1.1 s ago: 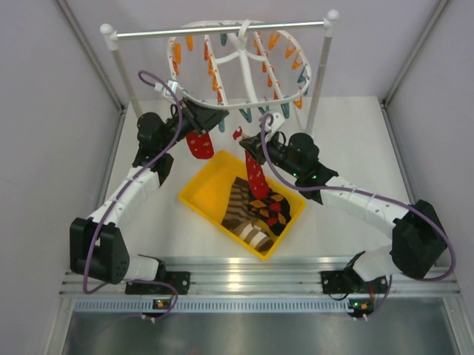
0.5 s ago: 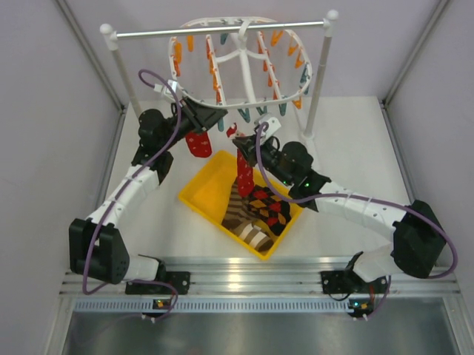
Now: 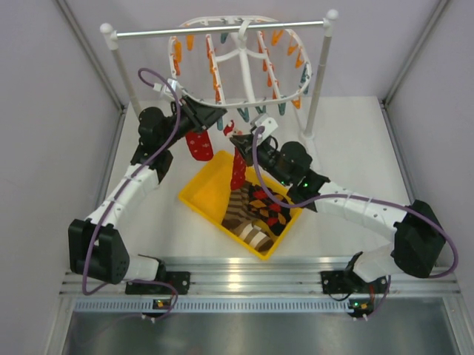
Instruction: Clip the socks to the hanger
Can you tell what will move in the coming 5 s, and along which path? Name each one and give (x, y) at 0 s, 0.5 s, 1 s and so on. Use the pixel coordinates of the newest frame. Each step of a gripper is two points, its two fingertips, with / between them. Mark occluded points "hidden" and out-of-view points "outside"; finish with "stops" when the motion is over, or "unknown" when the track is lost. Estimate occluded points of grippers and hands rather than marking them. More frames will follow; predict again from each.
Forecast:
red Christmas sock: (238, 156) (237, 155) (238, 155) (237, 152) (234, 148) (236, 147) (238, 146) (238, 146) (233, 146) stops
white round clip hanger: (239, 65) (237, 60) (236, 58) (236, 58) (236, 58) (240, 60) (247, 63) stops
robot's left gripper: (222, 110)/(224, 109) (222, 106)/(224, 104) (221, 107)/(225, 105) (222, 107)/(225, 105) (222, 107)/(225, 105) (224, 107)/(226, 105) (223, 109)/(229, 104) (214, 119)/(226, 109) (197, 138)/(213, 131) (178, 157)/(201, 157) (173, 171)/(197, 177)
robot's right gripper: (231, 137)/(232, 136) (230, 138)/(231, 137) (229, 138)/(230, 137) (228, 133)/(229, 133) (227, 130)/(228, 129) (228, 128)/(229, 127) (230, 126)/(231, 126) (230, 127)/(231, 126) (218, 143)/(226, 136) (238, 164)/(260, 141) (294, 177)/(319, 166)

